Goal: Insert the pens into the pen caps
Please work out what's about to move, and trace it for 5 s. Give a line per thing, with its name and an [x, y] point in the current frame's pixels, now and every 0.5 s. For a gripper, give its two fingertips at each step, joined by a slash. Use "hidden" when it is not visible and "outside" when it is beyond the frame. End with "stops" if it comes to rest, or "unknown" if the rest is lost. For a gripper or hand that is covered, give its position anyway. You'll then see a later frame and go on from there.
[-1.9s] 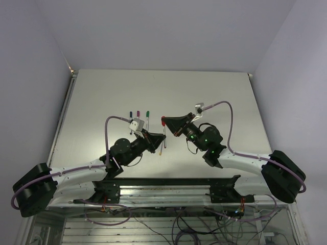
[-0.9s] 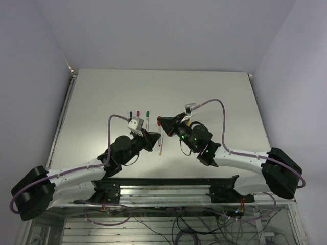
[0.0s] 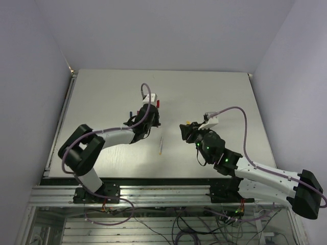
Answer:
white pen with red end: [157, 117] [155, 122] [153, 124] hidden hidden hidden [153, 125] stops
red pen cap: [158, 104] hidden hidden hidden hidden hidden [153, 114] stops
robot's left gripper: [159, 117]/[159, 117] [155, 123]/[156, 123] [151, 124]/[157, 124] [151, 121]/[157, 121] [157, 136]/[165, 138] [155, 143]/[163, 145] [156, 144]/[160, 146] [157, 146]/[157, 146] [160, 146]/[160, 146] [162, 146]/[162, 146] [164, 148]/[164, 148]
robot's right gripper: [181, 125]/[186, 124] [183, 127]/[188, 127] [182, 128]/[188, 128] [192, 121]/[197, 122] [199, 119]/[203, 120] [193, 118]/[198, 118] [191, 118]/[196, 119] [188, 118]/[193, 119] [187, 121]/[191, 121] [187, 123]/[190, 122] [189, 123]/[189, 123]

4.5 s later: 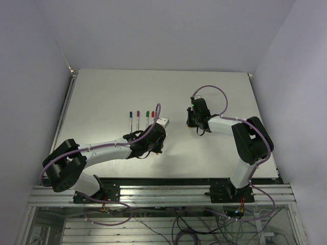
white pen with yellow end: [161, 144] [166, 141] [171, 137] [175, 134] [175, 133] [174, 133] [173, 132] [171, 131] [166, 126] [163, 114] [169, 110]
yellow pen cap: [189, 124] [186, 122] [183, 119] [179, 117] [178, 117] [176, 118] [173, 119] [170, 119] [165, 113] [161, 100] [169, 96]
robot's left gripper: [162, 146]/[162, 146] [164, 148]/[164, 148] [172, 142]/[172, 142] [175, 139]/[175, 139] [174, 138]/[174, 138] [174, 136]/[174, 136] [174, 134]/[174, 134] [172, 132]/[172, 132] [169, 131]/[169, 131] [162, 109]/[162, 109] [172, 108]/[172, 108]
robot's right gripper: [188, 123]/[189, 122] [188, 121]/[189, 121] [185, 116]/[185, 116] [180, 114]/[181, 113] [179, 114]/[180, 113] [176, 116]/[177, 116] [174, 116]/[174, 116] [171, 117]/[171, 116] [168, 118]/[168, 118] [167, 136]/[167, 136] [188, 127]/[191, 128]

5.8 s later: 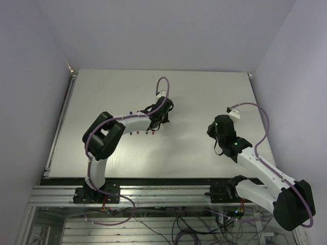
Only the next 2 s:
robot's left gripper: [165, 117]/[165, 117] [163, 121]/[163, 121] [159, 121]/[162, 121] [158, 115]/[163, 115] [150, 113]/[155, 113]
robot's right gripper: [210, 126]/[212, 127] [209, 127]/[212, 128] [208, 126]/[212, 127] [206, 123]/[215, 126] [209, 118]/[220, 123]

